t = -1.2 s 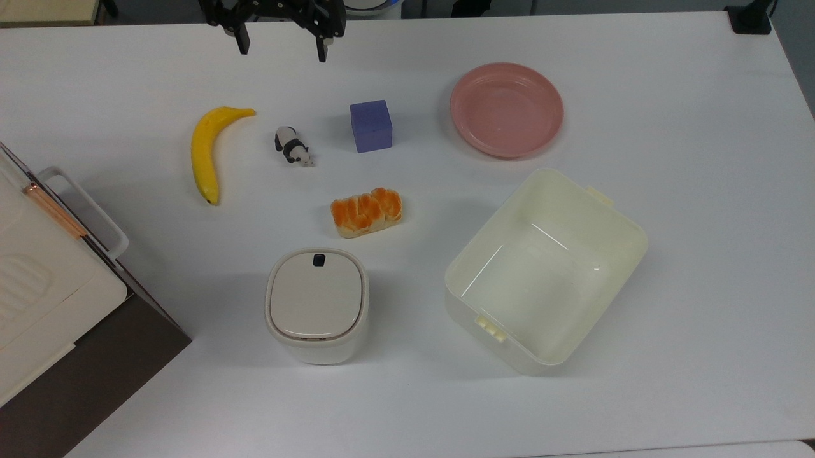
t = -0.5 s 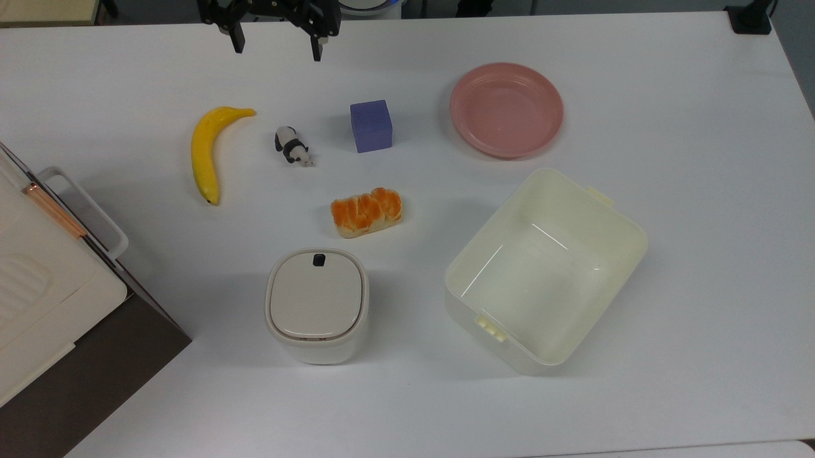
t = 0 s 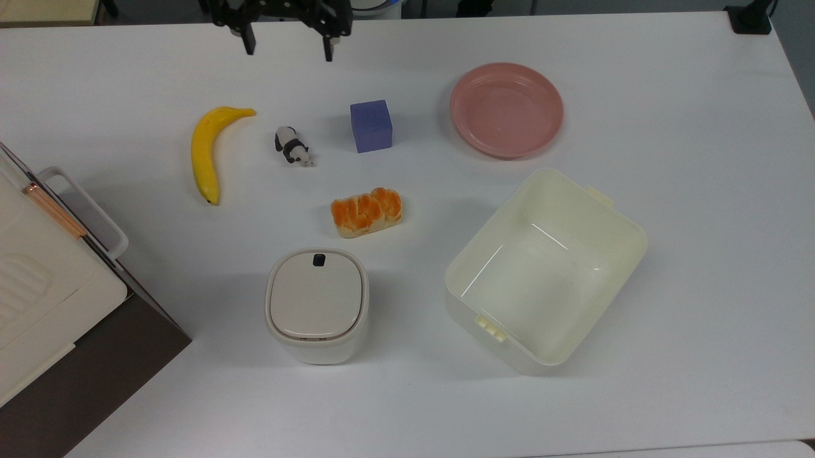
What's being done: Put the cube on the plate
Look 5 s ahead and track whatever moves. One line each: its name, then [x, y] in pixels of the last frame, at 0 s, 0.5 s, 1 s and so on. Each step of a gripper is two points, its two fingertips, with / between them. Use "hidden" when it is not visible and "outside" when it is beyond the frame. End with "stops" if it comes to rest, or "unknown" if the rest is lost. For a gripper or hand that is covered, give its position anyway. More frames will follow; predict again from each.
purple cube: [371, 126] [371, 126] [371, 126] [371, 126] [371, 126] [371, 128] [395, 116] [453, 89] [502, 81] [499, 95] [495, 92]
gripper: [254, 51]/[325, 57] [321, 57]/[392, 55] [345, 62]/[407, 58] [340, 89]/[394, 81] [344, 107]/[394, 99] [350, 122]/[391, 115] [359, 114]/[391, 109] [451, 79]/[481, 70] [489, 70]/[516, 60] [484, 89]/[525, 72] [424, 85]/[480, 75]

